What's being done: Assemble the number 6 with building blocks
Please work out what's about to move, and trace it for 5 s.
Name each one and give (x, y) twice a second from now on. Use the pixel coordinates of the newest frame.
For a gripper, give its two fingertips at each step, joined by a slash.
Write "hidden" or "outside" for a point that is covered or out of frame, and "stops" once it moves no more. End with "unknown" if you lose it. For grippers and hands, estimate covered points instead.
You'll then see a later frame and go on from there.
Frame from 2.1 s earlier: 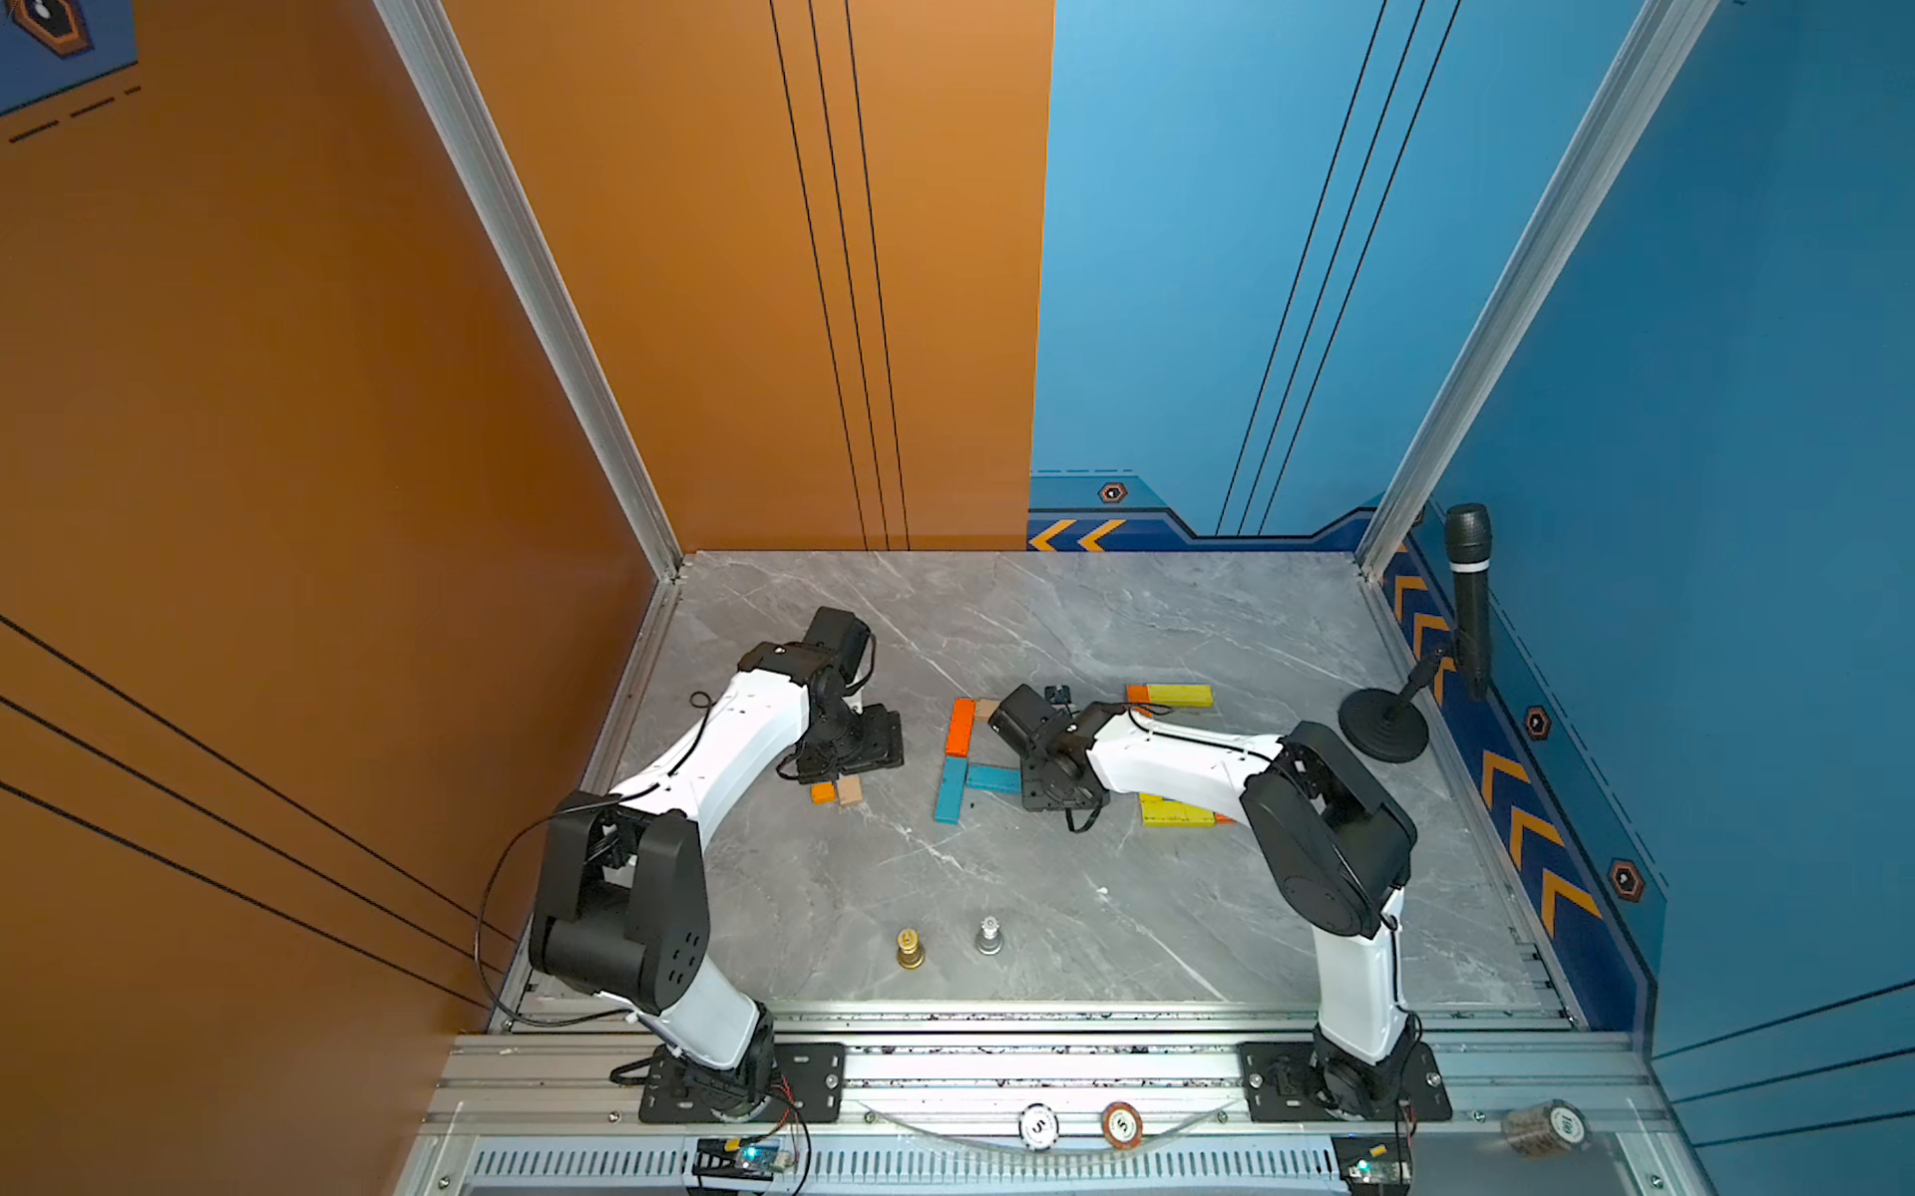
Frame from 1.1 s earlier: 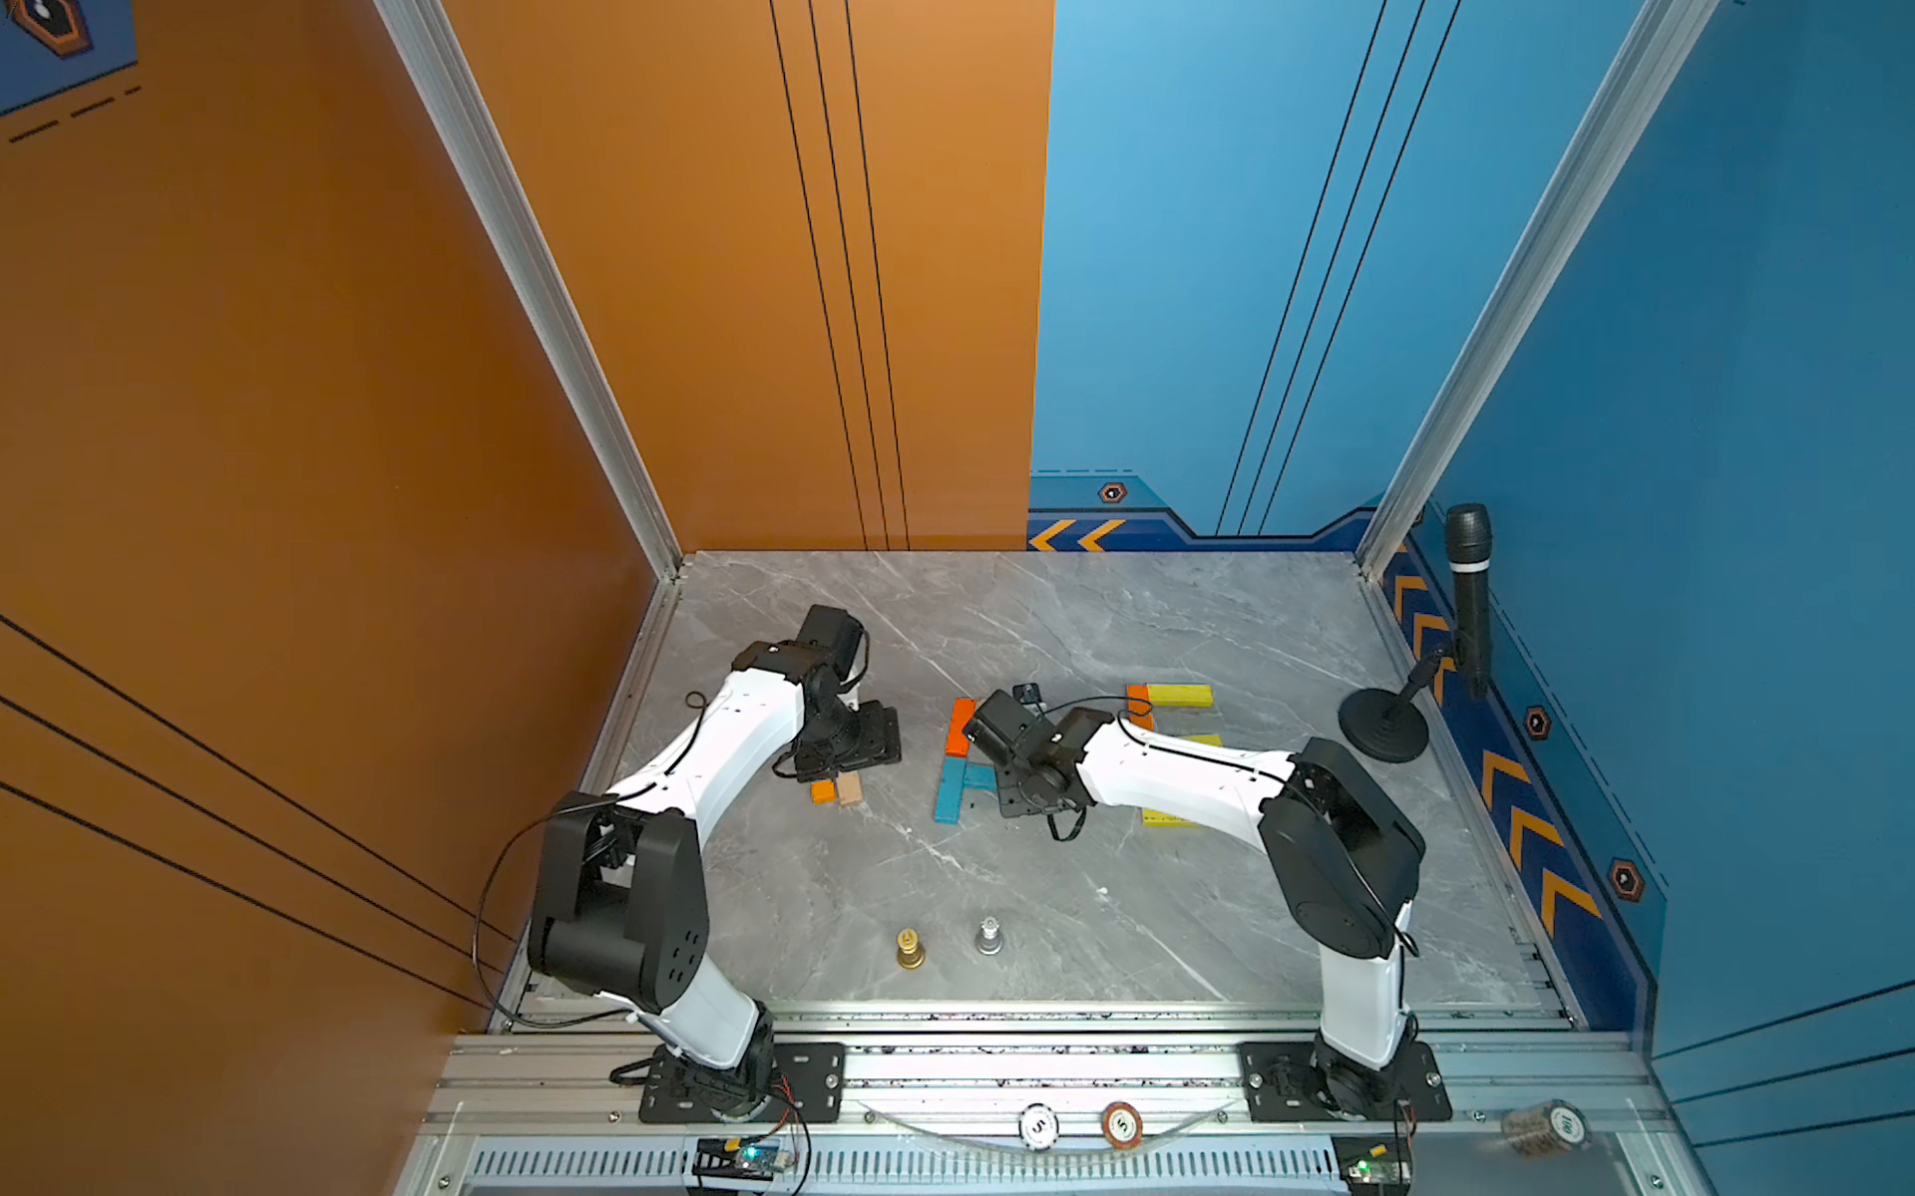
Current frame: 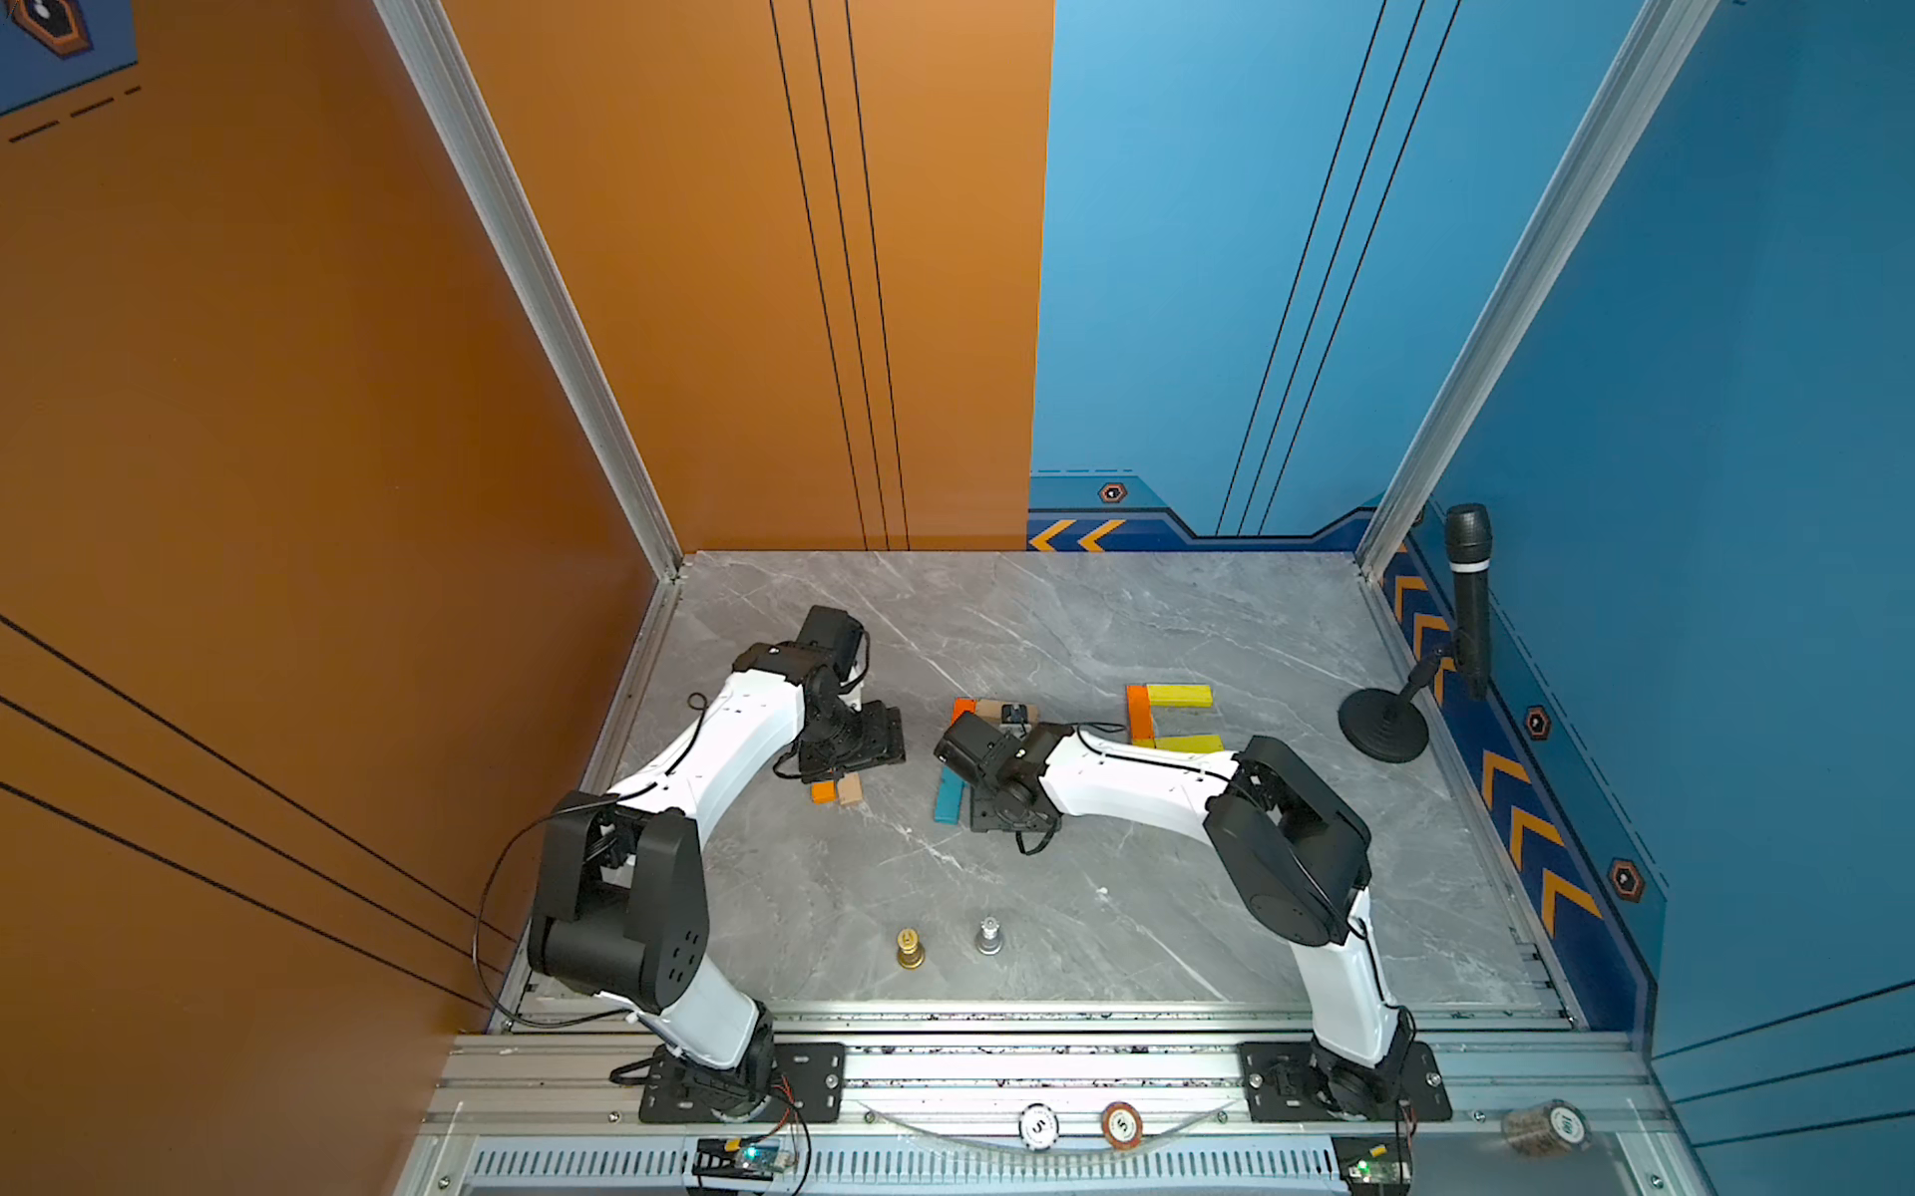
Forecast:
tan wooden block: (847, 774) (847, 774) (847, 774) (847, 774) (847, 774) (847, 774) (847, 774) (847, 774) (847, 774) (858, 777) (913, 789)
robot's left gripper: (846, 772)/(903, 758) (849, 774)/(905, 759) (851, 774)/(907, 759) (851, 774)/(907, 759) (850, 774)/(906, 759) (850, 774)/(906, 759) (836, 779)/(889, 765) (845, 783)/(888, 772) (838, 786)/(879, 775) stops
robot's right gripper: (988, 811)/(1033, 811) (982, 804)/(1025, 808) (983, 802)/(1025, 807) (982, 796)/(1024, 802) (982, 793)/(1024, 799) (982, 789)/(1024, 796) (1014, 745)/(1059, 751) (1079, 753)/(1121, 758) (1100, 748)/(1141, 755) stops

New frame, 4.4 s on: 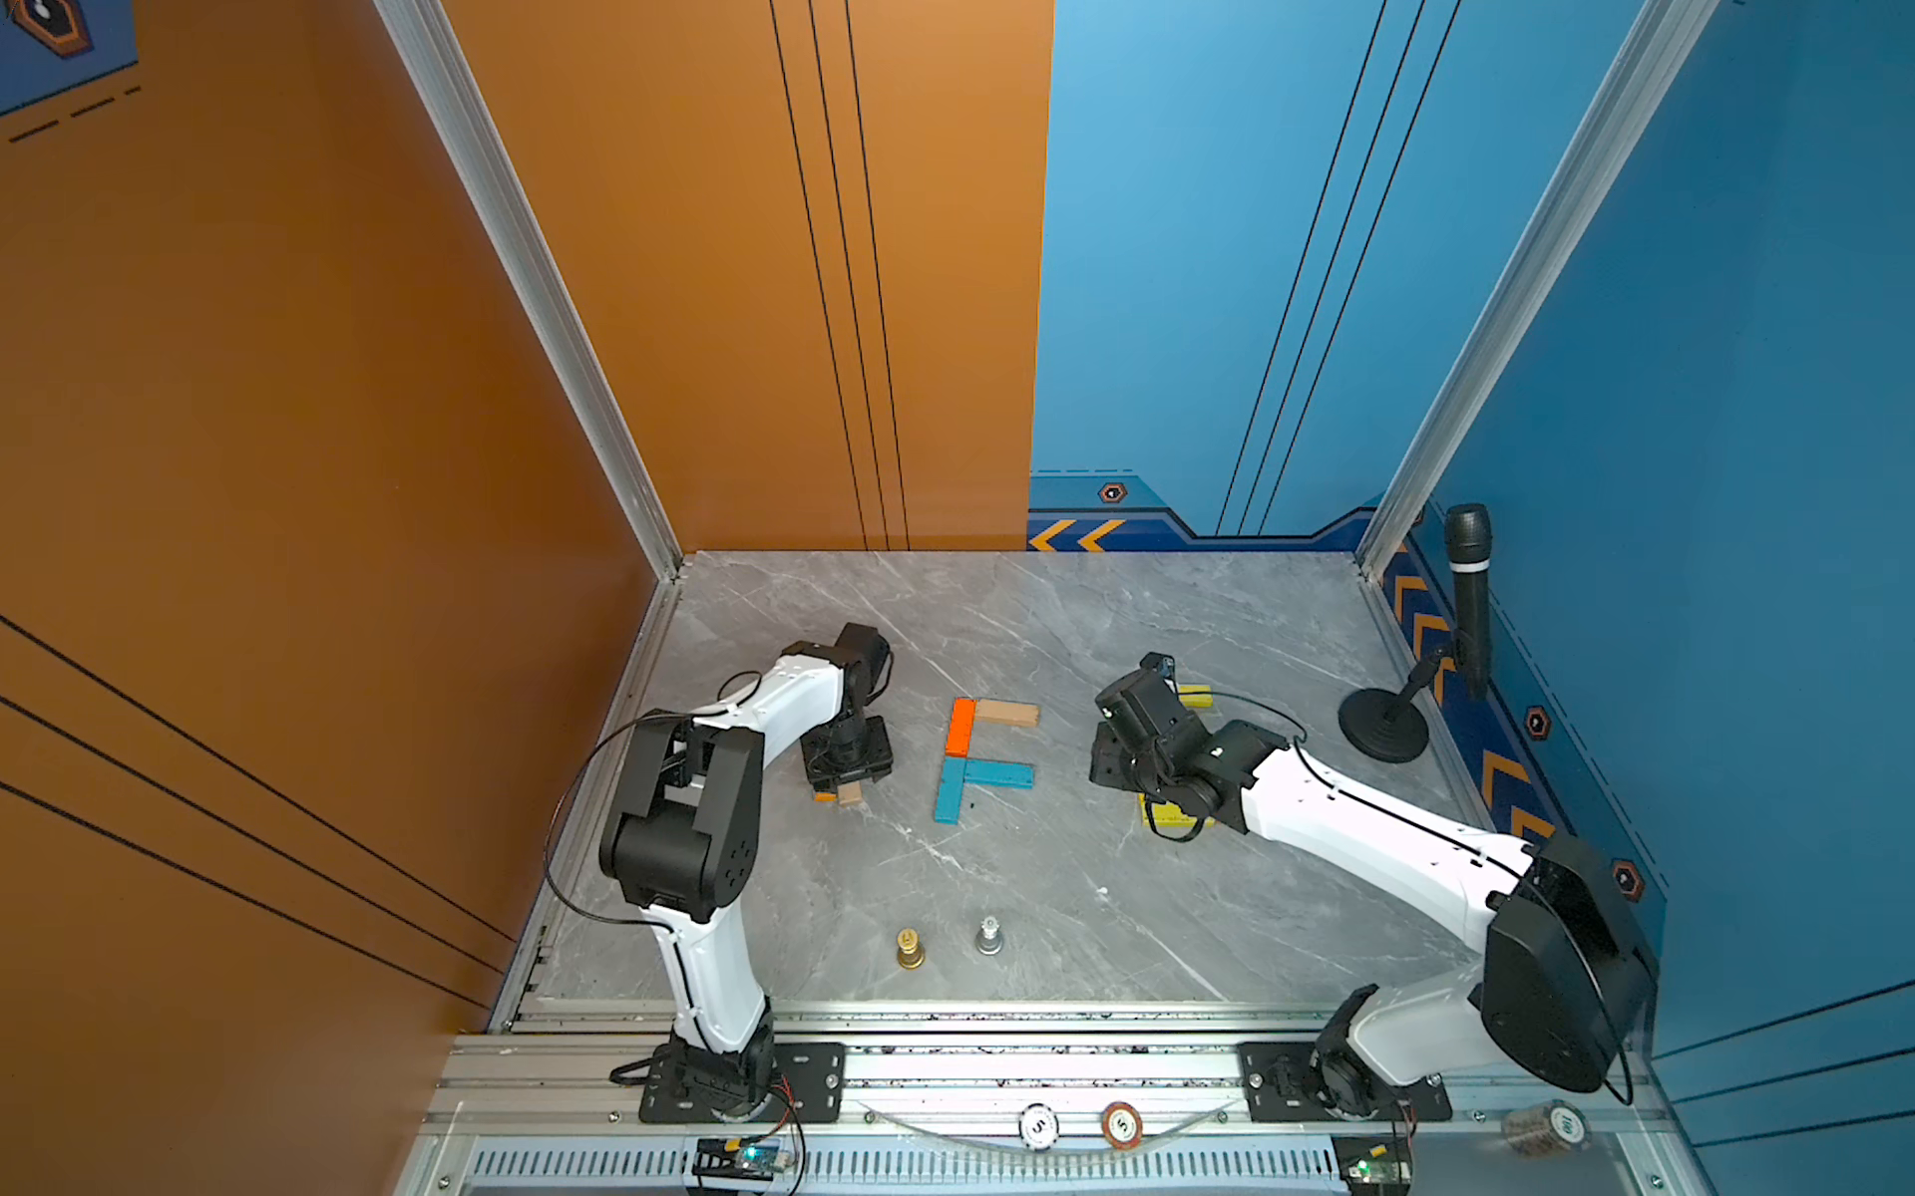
tan wooden block: (847, 774) (902, 787) (956, 799) (990, 820) (1007, 840) (1014, 839) (1017, 837) (1017, 837) hidden hidden hidden
robot's left gripper: (837, 789)/(873, 780) (849, 786)/(869, 781) (934, 782)/(955, 782) (1000, 844)/(1021, 850) (1001, 851)/(1022, 856) (1004, 843)/(1038, 847) (942, 768)/(992, 758) (862, 767)/(930, 755) stops
robot's right gripper: (1095, 750)/(1136, 757) (1097, 752)/(1138, 759) (1138, 737)/(1179, 748) (1157, 747)/(1198, 759) (1160, 752)/(1201, 763) (1161, 754)/(1202, 765) (1115, 782)/(1159, 786) (1016, 822)/(1058, 823) (1009, 836)/(1045, 837) (1007, 838)/(1032, 839) (1002, 831)/(1026, 833)

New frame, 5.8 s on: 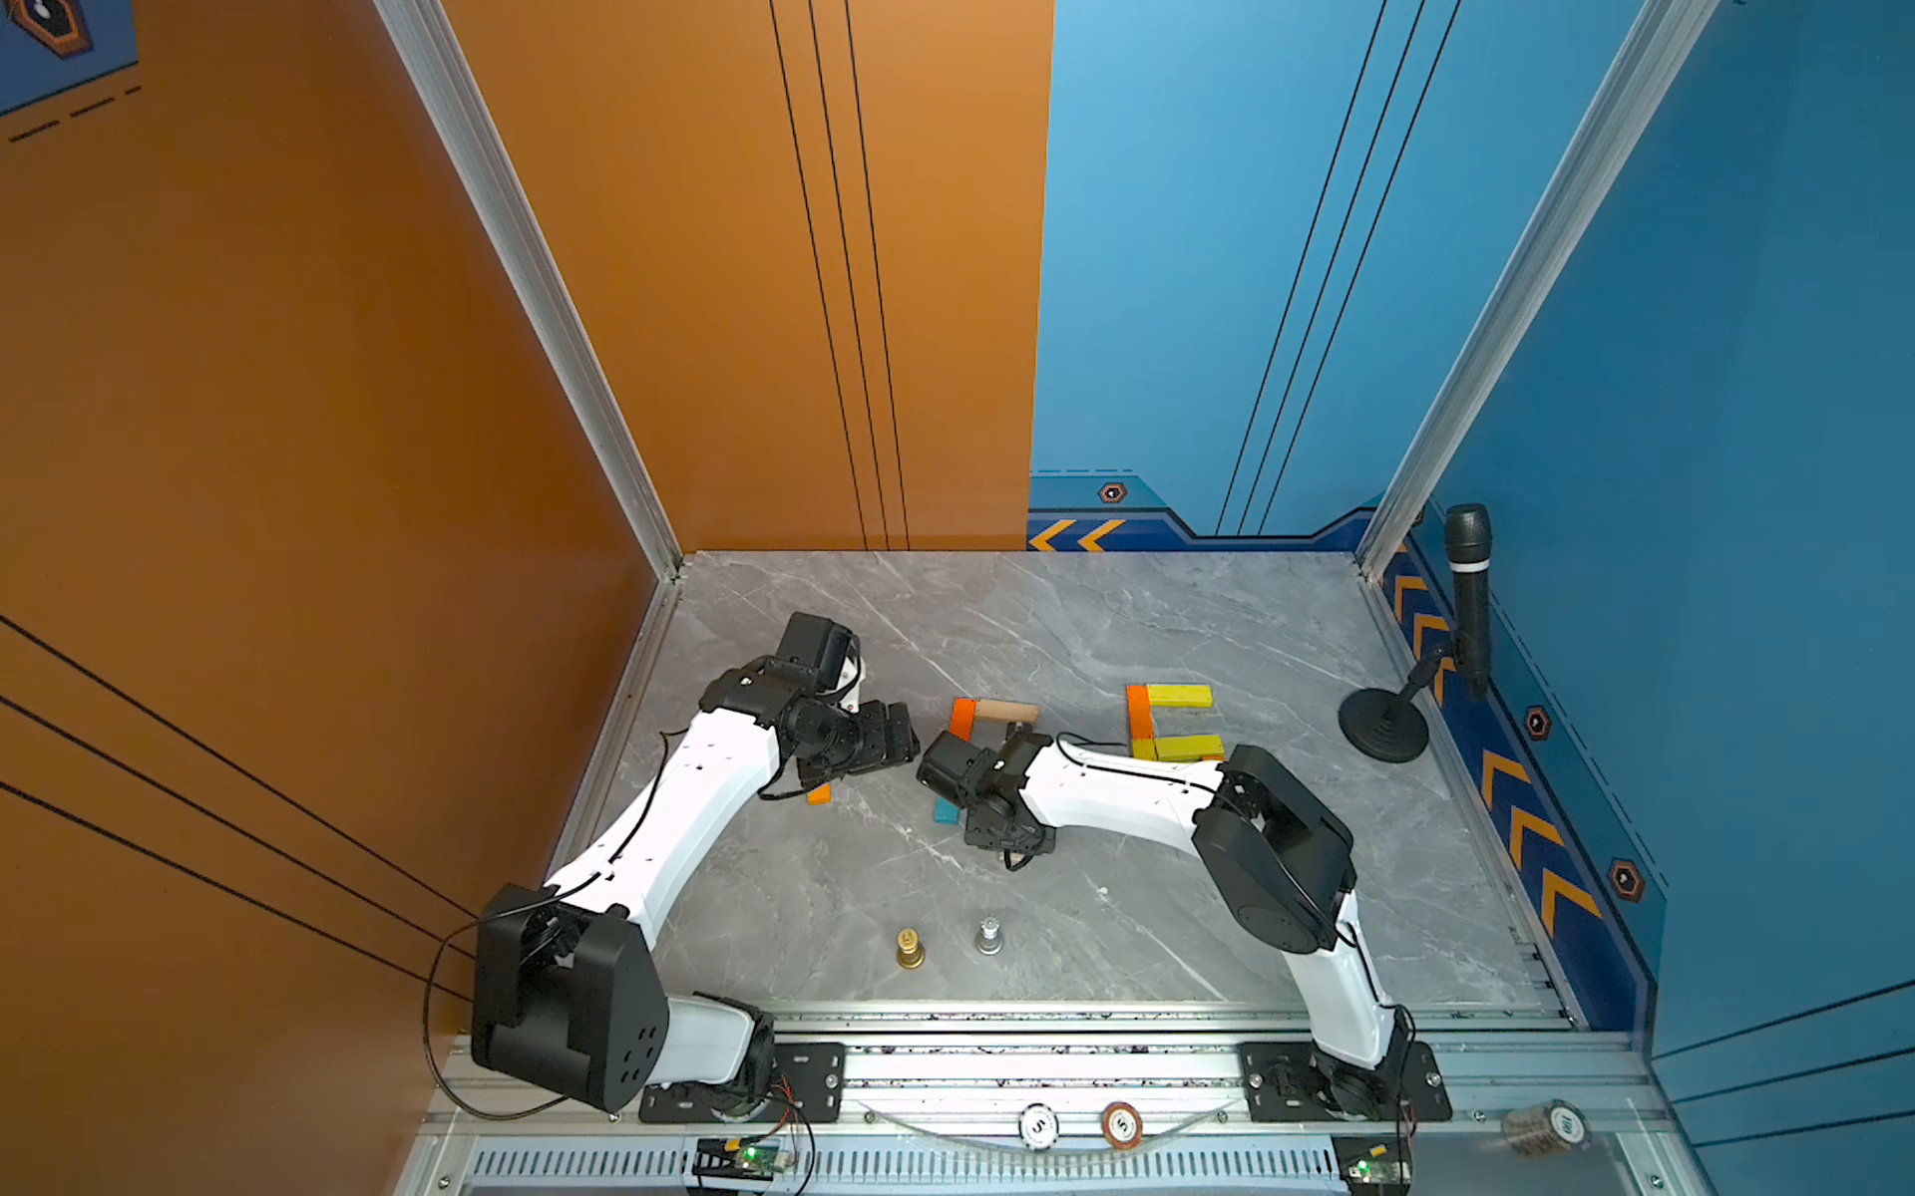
robot's left gripper: (853, 765)/(916, 748) (852, 767)/(915, 749) (852, 768)/(914, 749) (851, 768)/(913, 749) (850, 767)/(912, 748) (851, 766)/(913, 747) (850, 766)/(912, 746) (847, 765)/(909, 745) (806, 772)/(870, 751) (784, 785)/(841, 769) (804, 779)/(833, 771)
robot's right gripper: (1002, 831)/(1026, 834) (1013, 836)/(1037, 838) (1012, 832)/(1036, 834) (1010, 827)/(1034, 830) (1012, 827)/(1034, 829) (1010, 826)/(1032, 828) (1010, 825)/(1032, 828) (1007, 824)/(1032, 826) (1004, 779)/(1043, 782) (1052, 768)/(1089, 769) (1101, 747)/(1135, 752)

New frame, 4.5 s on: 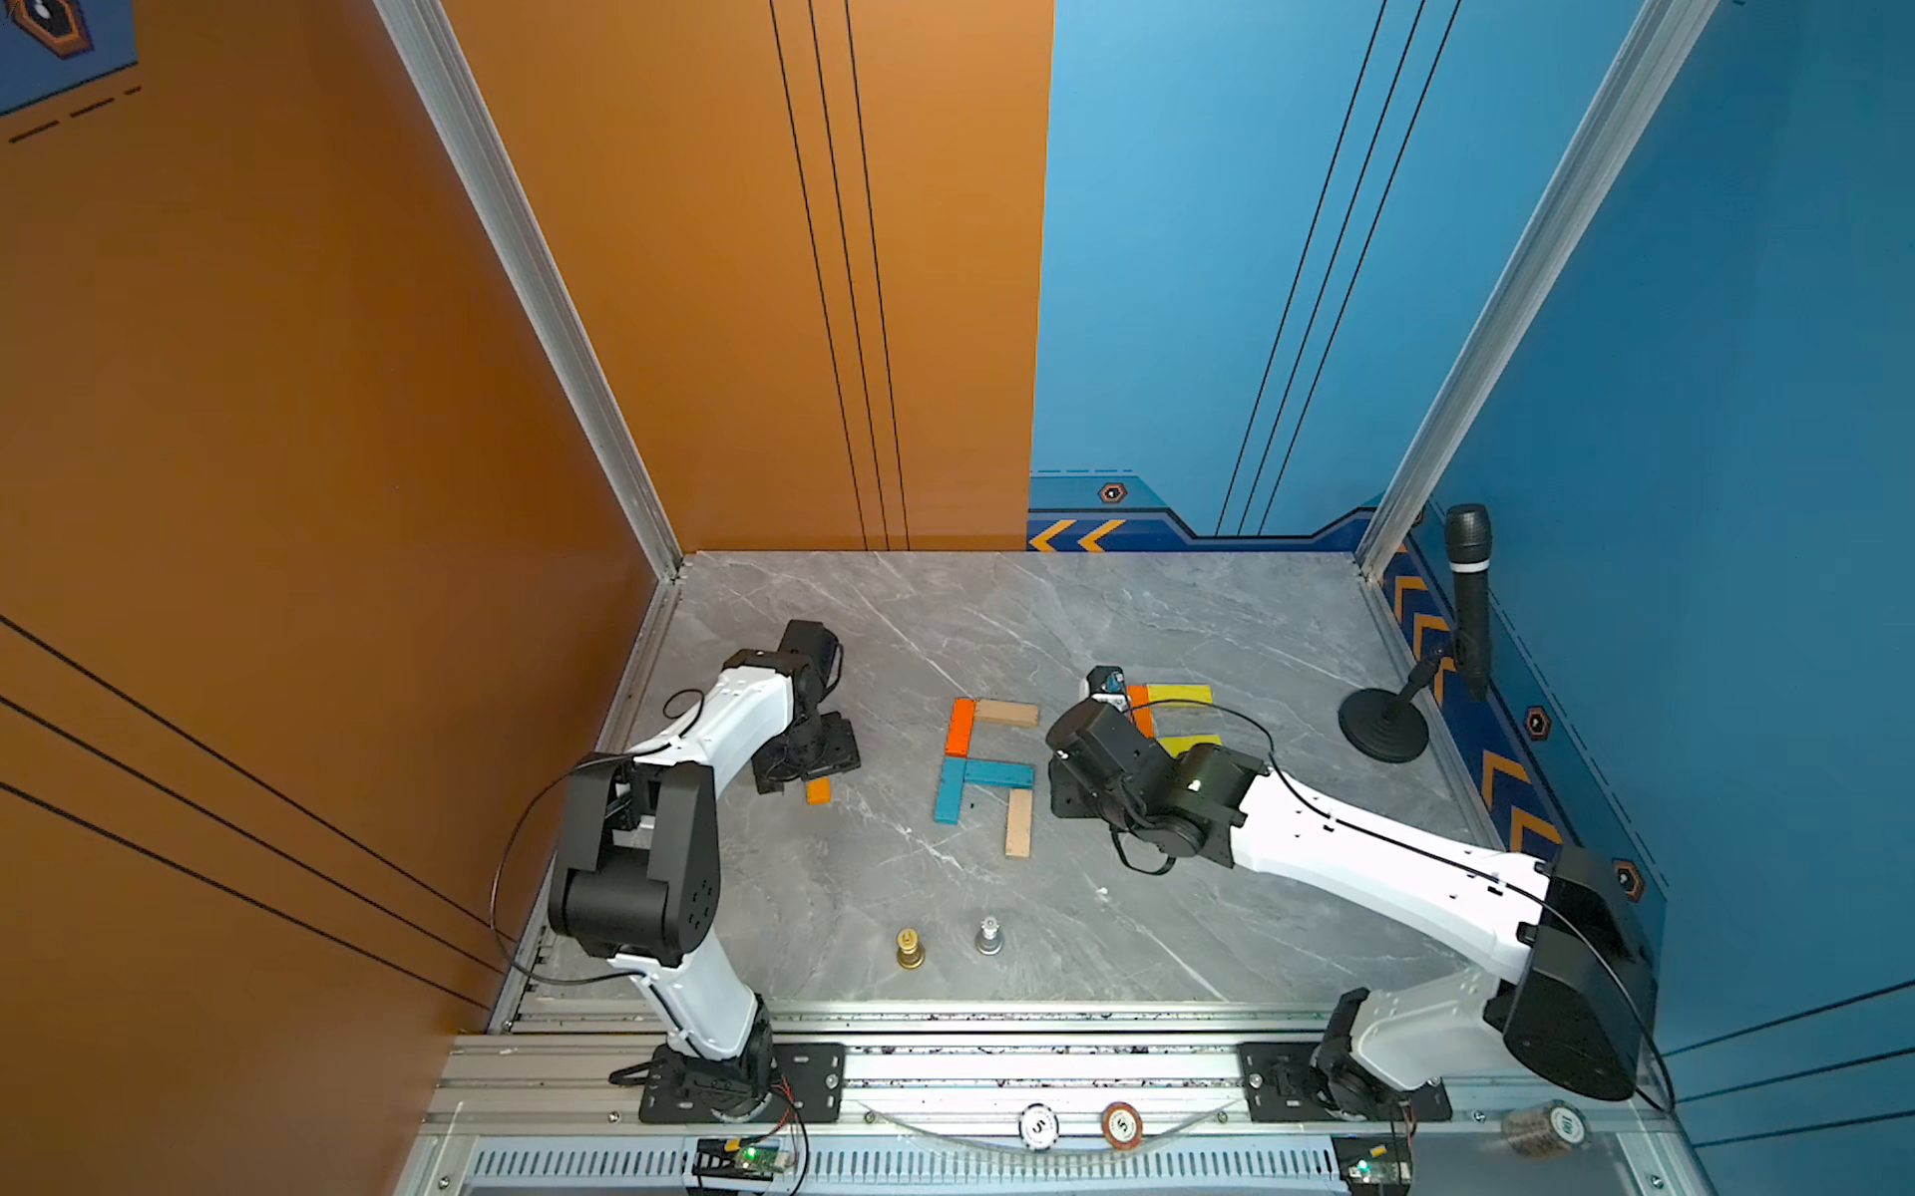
light orange block: (817, 774) (817, 774) (820, 777) hidden (814, 777) (816, 780) (863, 825) (898, 858) stops
robot's left gripper: (784, 785)/(842, 769) (804, 779)/(833, 771) (816, 800)/(838, 790) (849, 854)/(876, 838) (798, 797)/(847, 776) (810, 791)/(832, 782) (869, 855)/(887, 842) (895, 873)/(926, 843) (796, 800)/(833, 762) (731, 820)/(764, 776) (737, 823)/(772, 781)
robot's right gripper: (1052, 768)/(1089, 769) (1101, 748)/(1135, 752) (1101, 746)/(1135, 751) (1107, 764)/(1141, 767) (1102, 771)/(1135, 772) (1104, 771)/(1138, 772) (1132, 775)/(1165, 778) (1135, 782)/(1167, 783) (993, 805)/(1023, 792) (895, 855)/(922, 829) (887, 869)/(907, 840)

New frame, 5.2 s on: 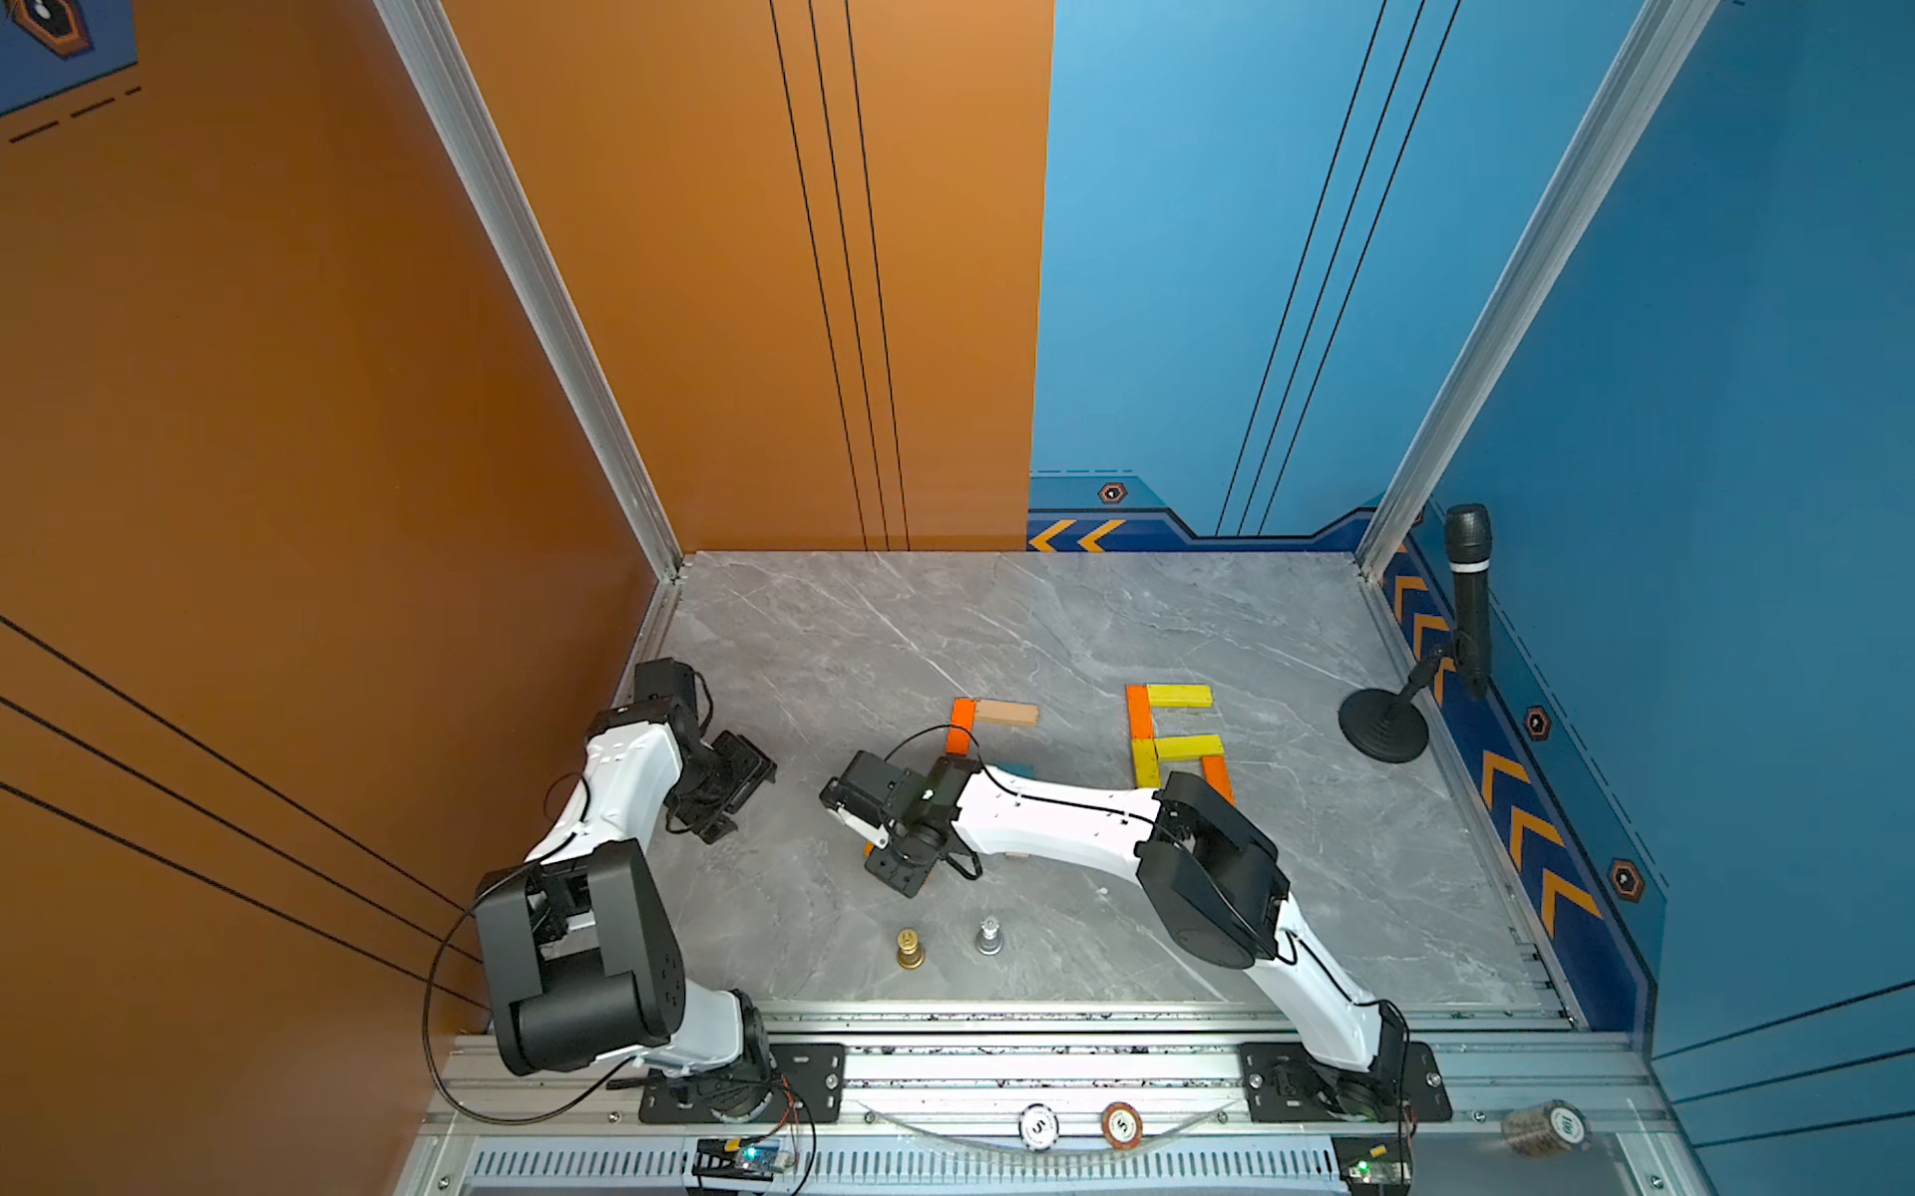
light orange block: (898, 861) (939, 867) (954, 861) (967, 849) (967, 849) (967, 849) hidden hidden hidden hidden (967, 840)
robot's left gripper: (737, 823)/(772, 781) (758, 820)/(796, 781) (774, 821)/(813, 784) (800, 828)/(846, 799) (871, 830)/(919, 833) (916, 867)/(961, 882) (936, 879)/(975, 887) (943, 875)/(981, 881) (948, 866)/(985, 872) (949, 861)/(985, 866) (924, 808)/(982, 811)
robot's right gripper: (893, 868)/(905, 849) (939, 878)/(945, 861) (957, 867)/(961, 848) (964, 839)/(974, 807) (1044, 739)/(1073, 722) (1100, 725)/(1135, 717) (1118, 728)/(1153, 723) (1121, 729)/(1156, 724) (1123, 727)/(1157, 723) (1123, 728)/(1157, 723) (1157, 710)/(1214, 703)

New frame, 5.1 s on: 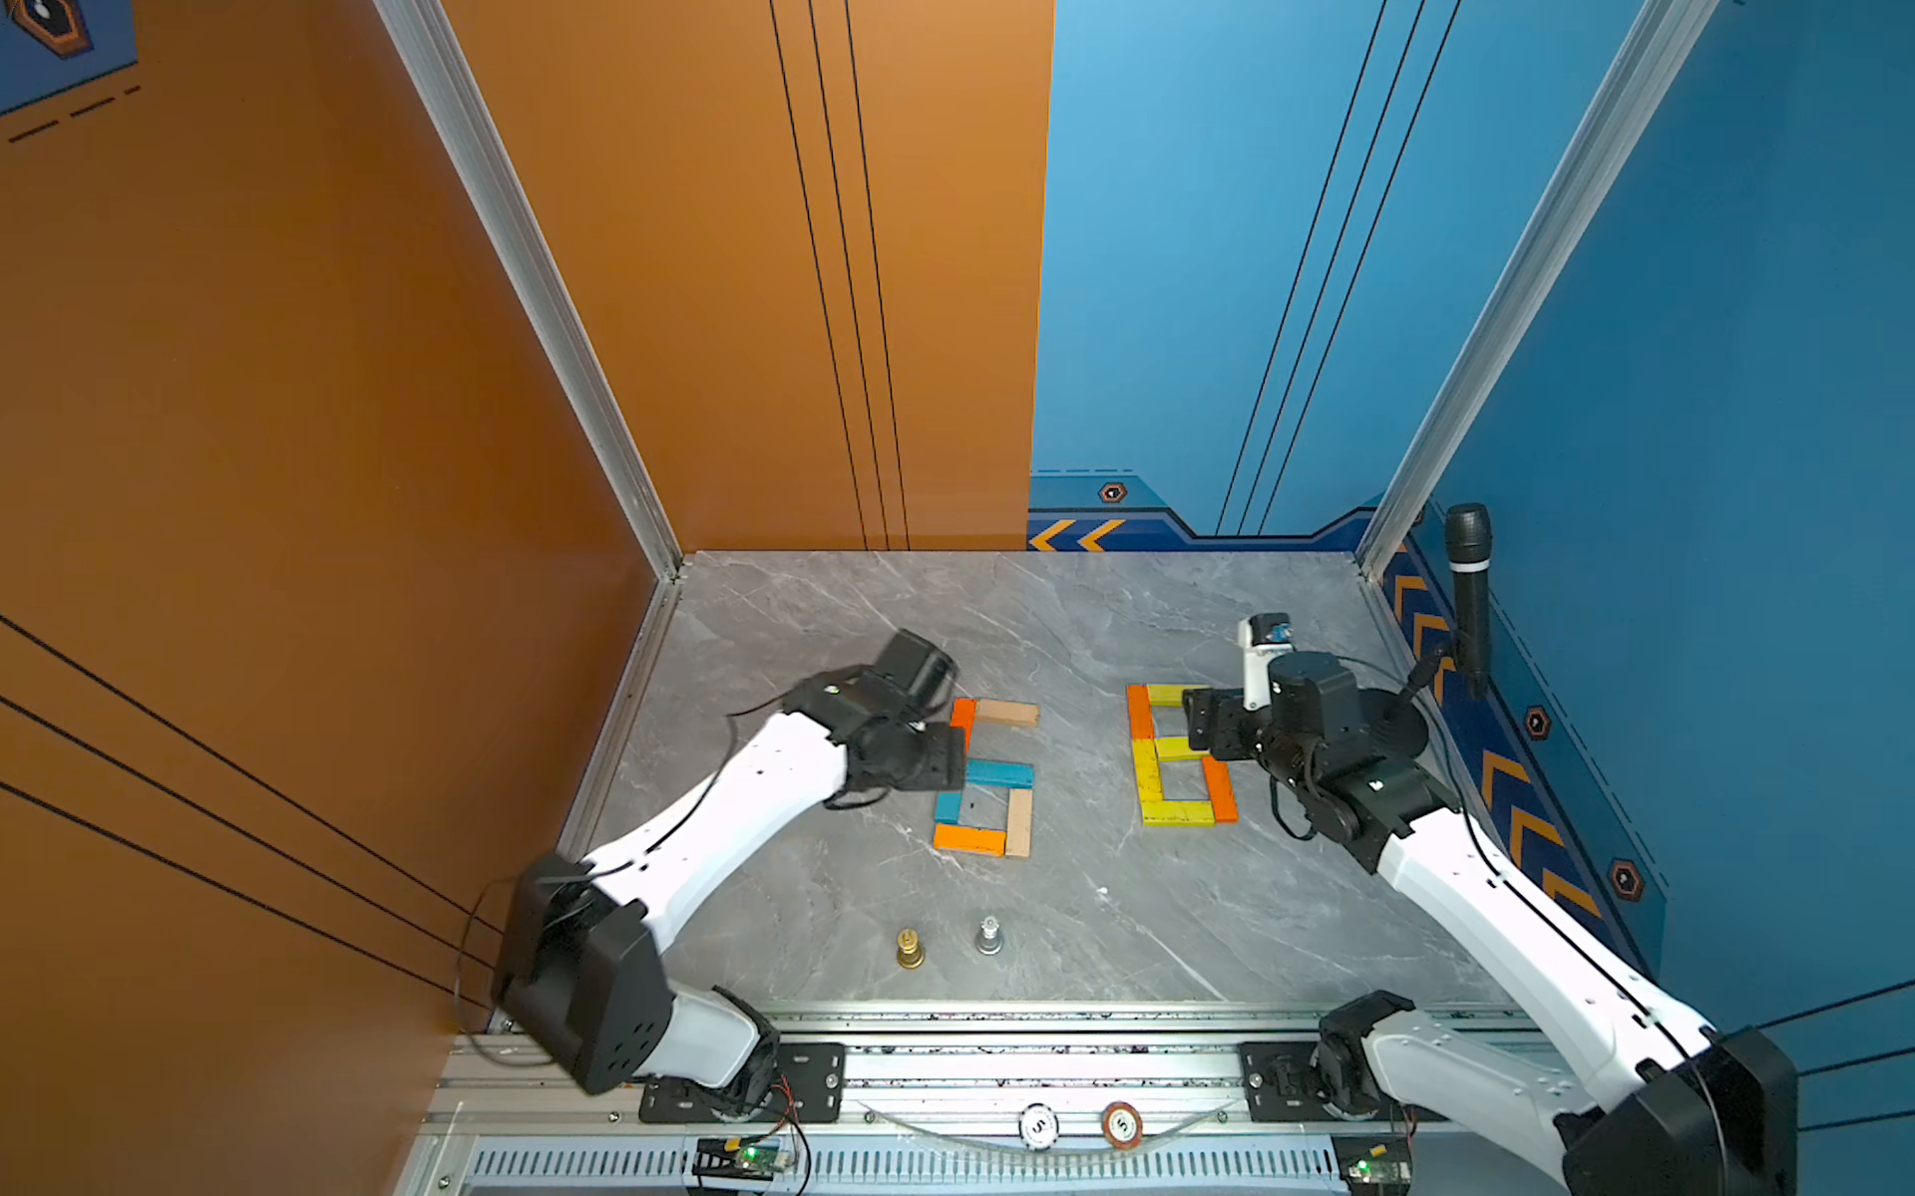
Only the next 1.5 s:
robot's left gripper: (896, 777)/(960, 776) (734, 763)/(808, 755) (753, 731)/(823, 727) unknown
robot's right gripper: (1181, 698)/(1247, 694) (1235, 751)/(1302, 751) (1246, 715)/(1319, 723) unknown

